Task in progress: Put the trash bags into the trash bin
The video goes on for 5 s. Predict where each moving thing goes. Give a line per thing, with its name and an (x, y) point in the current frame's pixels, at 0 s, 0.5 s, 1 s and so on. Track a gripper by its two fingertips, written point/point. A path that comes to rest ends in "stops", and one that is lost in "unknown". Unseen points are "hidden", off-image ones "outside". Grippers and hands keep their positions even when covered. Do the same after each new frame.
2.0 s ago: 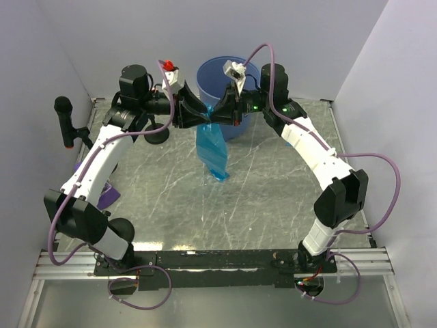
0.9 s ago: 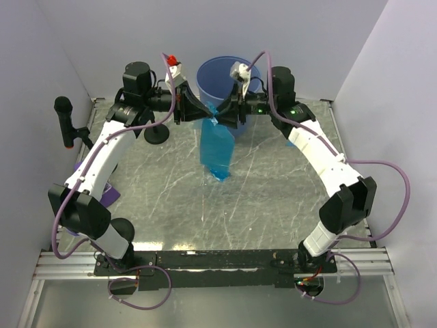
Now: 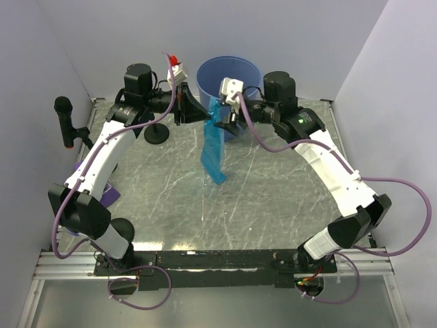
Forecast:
robot's right gripper: (214, 124)/(218, 105) (219, 112)/(224, 96) (215, 117)/(219, 103) (211, 121)/(213, 110) (209, 120)/(210, 116) (209, 121)/(209, 117) (210, 117)/(210, 117) (219, 113)/(220, 109) (211, 121)/(212, 112) (207, 119)/(207, 119) (216, 110)/(216, 110)

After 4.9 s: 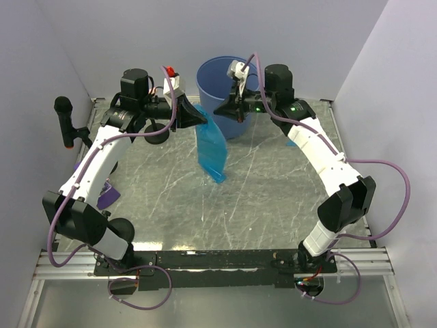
translucent blue trash bag: (212, 146) (210, 145) (211, 145) (211, 144) (210, 145) (210, 145) (212, 143) (213, 138) (216, 132) (220, 133) (223, 141)
robot's left gripper: (207, 121)/(207, 121) (208, 121)/(208, 121) (208, 120)/(208, 120) (207, 120)/(207, 120) (207, 119)/(207, 119) (207, 119)/(207, 119) (206, 118)/(206, 118) (206, 119)/(206, 119) (198, 108)/(198, 108) (196, 105)/(202, 113) (207, 101)/(214, 111)
robot's right gripper: (214, 111)/(214, 111) (213, 119)/(214, 109) (209, 120)/(209, 118) (222, 105)/(222, 105) (211, 122)/(212, 111) (206, 120)/(207, 112) (208, 116)/(208, 116) (219, 106)/(219, 106) (231, 106)/(231, 106) (238, 110)/(238, 110) (231, 119)/(231, 119)

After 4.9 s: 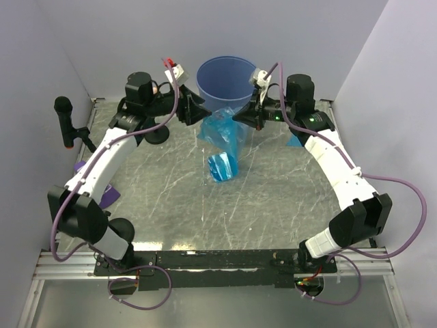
translucent blue trash bag: (223, 140) (223, 142) (223, 144) (216, 145) (215, 144) (216, 142) (215, 140) (213, 138) (212, 138) (215, 141) (217, 145)
robot's left gripper: (204, 101)/(211, 112) (216, 112)/(221, 121) (218, 127)/(222, 134) (203, 126)/(203, 126) (206, 120)/(206, 120) (205, 117)/(205, 117) (205, 118)/(205, 118) (199, 116)/(199, 116) (200, 115)/(200, 115) (199, 115)/(199, 115) (197, 117)/(197, 117)
robot's right gripper: (232, 117)/(232, 117) (231, 119)/(231, 119) (233, 116)/(233, 116) (247, 114)/(250, 108) (214, 147)/(213, 128) (207, 140)/(205, 131) (212, 137)/(212, 137) (231, 146)/(231, 142) (203, 147)/(199, 130) (202, 127)/(201, 125) (211, 131)/(211, 131)

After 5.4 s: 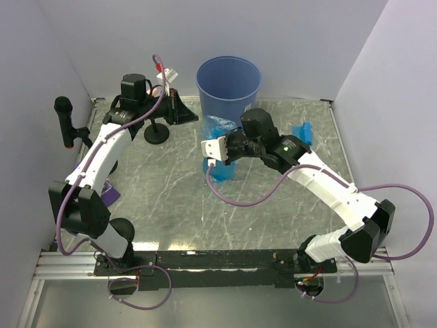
robot's left gripper: (198, 118)/(198, 118) (183, 119)/(189, 140) (203, 114)/(205, 131) (211, 116)/(212, 134) (205, 117)/(206, 123) (213, 126)/(213, 130) (201, 124)/(201, 124) (194, 111)/(194, 111) (209, 108)/(209, 113) (203, 120)/(200, 134) (211, 119)/(210, 127)
robot's right gripper: (217, 143)/(217, 143) (222, 133)/(222, 133) (219, 138)/(219, 138) (218, 137)/(218, 137) (218, 136)/(218, 136) (218, 136)/(218, 136) (233, 131)/(233, 131) (240, 126)/(240, 126) (232, 127)/(232, 127) (230, 117)/(230, 117) (226, 117)/(226, 117)

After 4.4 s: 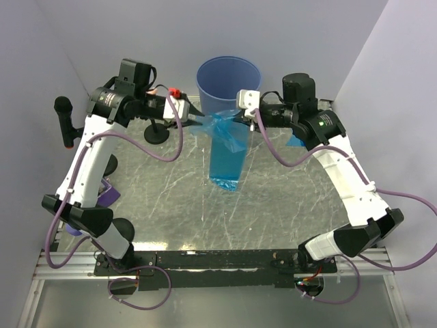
translucent blue trash bag: (226, 146) (226, 145) (226, 144) (227, 144) (228, 142) (229, 141) (234, 139) stops
robot's left gripper: (205, 116)/(203, 124) (210, 121)/(208, 134) (212, 115)/(211, 118) (215, 114)/(212, 120) (216, 116)/(214, 119) (212, 116)/(212, 116) (208, 110)/(205, 116) (218, 112)/(215, 121) (222, 119)/(221, 121) stops
robot's right gripper: (231, 119)/(231, 119) (225, 117)/(225, 117) (225, 115)/(225, 115) (225, 114)/(225, 114) (224, 112)/(224, 112) (233, 107)/(233, 107) (240, 109)/(240, 109) (240, 109)/(240, 109) (236, 111)/(236, 111) (234, 107)/(234, 107) (235, 107)/(235, 107)

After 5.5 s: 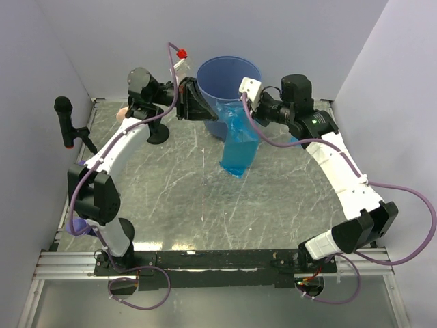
translucent blue trash bag: (239, 138) (238, 138) (239, 139) (240, 139) (243, 139) (237, 133) (239, 136) (237, 138) (234, 147) (228, 166) (223, 169)
robot's left gripper: (217, 118)/(217, 118) (223, 114)/(224, 128) (230, 123)/(229, 132) (235, 125)/(235, 131) (243, 134)/(243, 134) (220, 114)/(220, 114) (208, 123)/(208, 123) (203, 113)/(203, 113) (202, 95)/(203, 110) (212, 106)/(212, 122) (215, 126)/(213, 141)
robot's right gripper: (245, 110)/(245, 110) (243, 110)/(243, 110) (243, 111)/(243, 111) (243, 110)/(243, 110) (242, 109)/(242, 109) (260, 113)/(260, 113) (263, 125)/(263, 125) (262, 145)/(262, 145) (257, 148)/(257, 148) (243, 152)/(243, 152) (234, 148)/(234, 148)

